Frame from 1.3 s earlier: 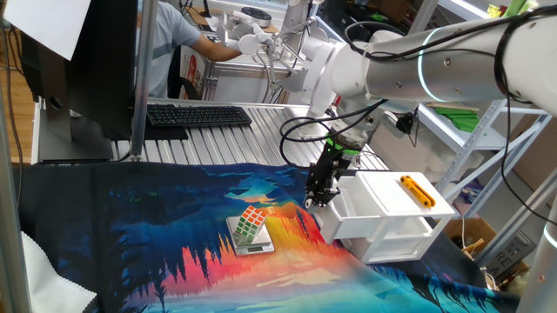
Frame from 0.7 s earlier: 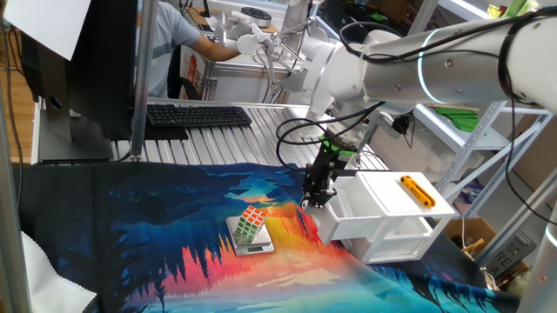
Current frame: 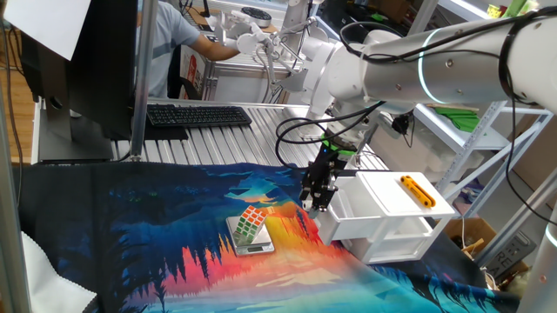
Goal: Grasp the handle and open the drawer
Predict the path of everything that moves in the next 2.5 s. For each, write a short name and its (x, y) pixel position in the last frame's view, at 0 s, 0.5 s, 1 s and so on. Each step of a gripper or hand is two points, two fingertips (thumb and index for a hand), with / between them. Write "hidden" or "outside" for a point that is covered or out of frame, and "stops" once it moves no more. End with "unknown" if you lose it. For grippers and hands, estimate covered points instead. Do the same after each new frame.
human hand on the right: (243, 45)/(249, 47) (237, 42)/(244, 43) (230, 38)/(237, 38) stops
gripper: (304, 206)/(306, 212) (304, 207)/(306, 212) (304, 206)/(306, 212) (303, 206)/(306, 212) (293, 193)/(305, 211) (290, 193)/(304, 207)

